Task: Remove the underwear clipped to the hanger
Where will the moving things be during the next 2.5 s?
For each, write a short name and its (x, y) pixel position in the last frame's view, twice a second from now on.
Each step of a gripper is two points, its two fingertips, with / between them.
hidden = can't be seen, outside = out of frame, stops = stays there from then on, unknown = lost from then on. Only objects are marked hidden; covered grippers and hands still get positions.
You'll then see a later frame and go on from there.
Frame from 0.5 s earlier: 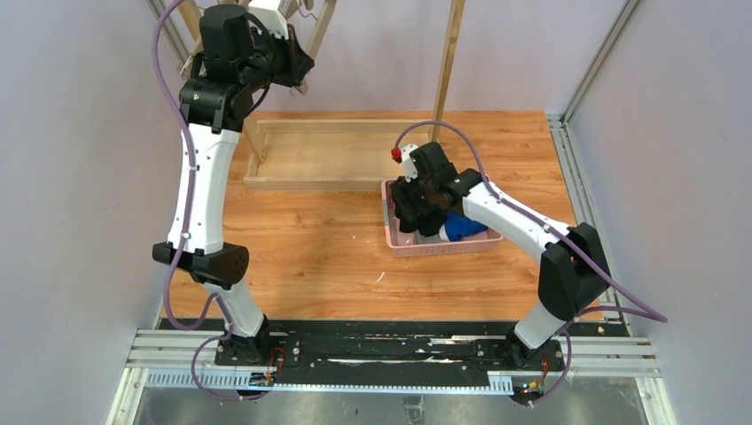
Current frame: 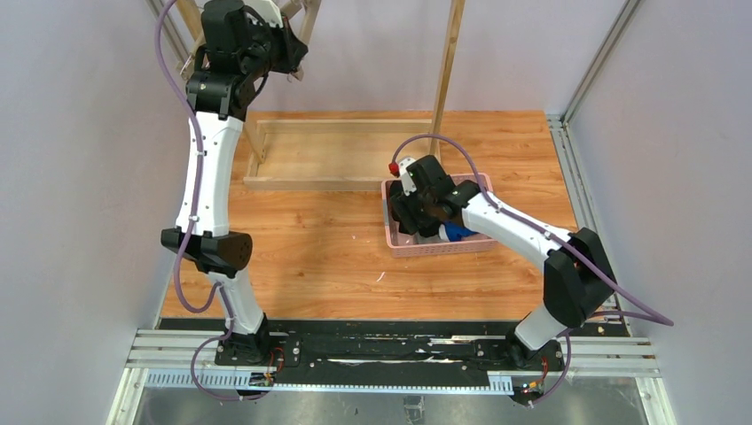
robot's left gripper: (304, 46)/(304, 47) (301, 46)/(313, 48) (277, 46)/(308, 50) (246, 74)/(288, 79) (245, 150)/(284, 157) (254, 209)/(289, 217)
robot's right gripper: (406, 225)/(426, 210) (406, 226)/(427, 210) (415, 212)/(438, 196) (433, 184)/(463, 170) (474, 183)/(510, 175) (497, 213)/(534, 210)

